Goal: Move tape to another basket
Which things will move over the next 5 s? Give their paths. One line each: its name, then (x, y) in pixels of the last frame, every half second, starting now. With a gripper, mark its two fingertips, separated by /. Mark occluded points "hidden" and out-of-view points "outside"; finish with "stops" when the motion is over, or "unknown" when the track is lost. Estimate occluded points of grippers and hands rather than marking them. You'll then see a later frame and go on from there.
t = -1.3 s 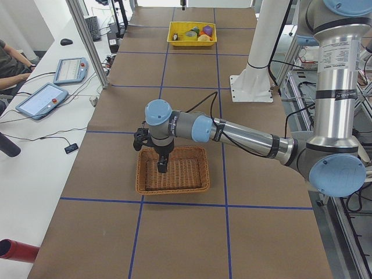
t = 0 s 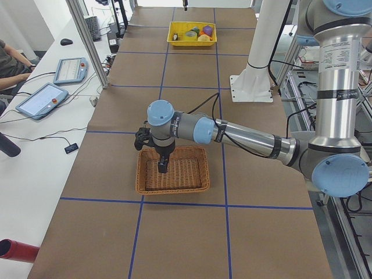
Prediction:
yellow tape roll: (191, 37) (191, 37) (191, 37) (191, 37) (191, 37) (191, 37) (191, 37) (189, 33) (185, 27) (186, 21) (186, 15)
robot's left gripper: (165, 171)/(169, 152) (165, 171)/(169, 152) (165, 171)/(169, 153) (165, 173)/(169, 154) (165, 173)/(169, 155) (165, 173)/(169, 154) (165, 173)/(169, 155) (165, 173)/(169, 155) (165, 172)/(169, 154) (165, 164)/(170, 146) (165, 159)/(170, 141)
robot's right gripper: (184, 13)/(182, 9) (182, 13)/(180, 9) (182, 18)/(179, 14) (183, 25)/(178, 21) (184, 32)/(179, 28) (188, 36)/(182, 32) (188, 37)/(183, 35) (187, 37)/(185, 36) (182, 29)/(181, 29) (185, 27)/(184, 27) (188, 21)/(188, 23)

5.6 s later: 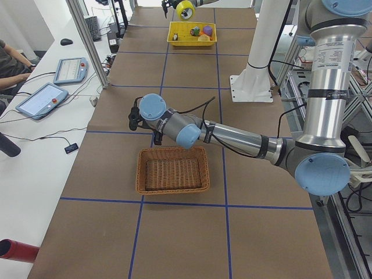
yellow tape roll: (185, 10) (177, 16) (179, 15) (179, 16) (175, 25) (172, 33) (170, 40) (172, 42) (175, 44) (176, 44) (178, 44)
robot's left gripper: (160, 140)/(162, 121) (157, 126)/(159, 108) (157, 115)/(158, 97) (161, 104)/(161, 87) (163, 87)/(160, 71) (167, 70)/(162, 54) (171, 58)/(165, 42) (176, 53)/(170, 38) (178, 48)/(172, 33) (178, 46)/(173, 33) (177, 43)/(174, 34)
robot's right gripper: (185, 18)/(185, 21) (176, 24)/(177, 27) (177, 29)/(178, 31) (179, 23)/(180, 26) (175, 33)/(176, 36) (172, 42)/(173, 45) (171, 48)/(173, 51) (173, 51)/(174, 54) (176, 53)/(177, 56) (179, 54)/(180, 57) (180, 55)/(182, 58)

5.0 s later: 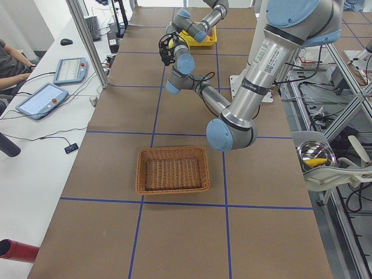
yellow tape roll: (178, 44) (179, 46) (179, 49) (176, 58) (169, 73) (161, 94) (161, 117) (161, 140) (170, 157) (171, 160) (174, 162)
robot's left gripper: (177, 43)/(174, 34) (177, 41)/(176, 37) (178, 44)/(176, 40) (175, 51)/(174, 48) (166, 66)/(166, 63) (158, 86)/(158, 81) (156, 107)/(156, 103) (161, 132)/(161, 128) (169, 149)/(169, 145) (170, 153)/(170, 149) (173, 155)/(172, 151)
robot's right gripper: (180, 55)/(182, 58) (179, 53)/(181, 59) (178, 47)/(183, 59) (174, 40)/(177, 52) (169, 38)/(173, 48) (169, 36)/(174, 44) (171, 33)/(175, 37) (173, 28)/(176, 32) (174, 24)/(175, 26) (174, 25)/(173, 23) (174, 25)/(173, 22)

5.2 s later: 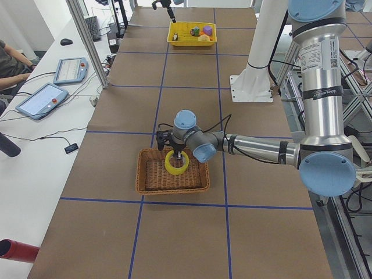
yellow tape roll: (177, 162) (176, 167) (175, 170) stops
robot's left gripper: (175, 156)/(174, 152) (176, 161)/(176, 157) (174, 165)/(174, 161) (174, 167)/(174, 159) (173, 151)/(174, 136) (172, 132)/(172, 118) (168, 130)/(173, 117) (157, 148)/(164, 133) (155, 158)/(161, 142) (154, 154)/(161, 138) (154, 153)/(161, 137)
robot's right gripper: (174, 25)/(173, 22) (173, 26)/(173, 22) (173, 27)/(172, 23) (172, 27)/(172, 23) (177, 25)/(176, 22) (183, 22)/(181, 18) (185, 19)/(183, 14) (187, 14)/(185, 10) stops

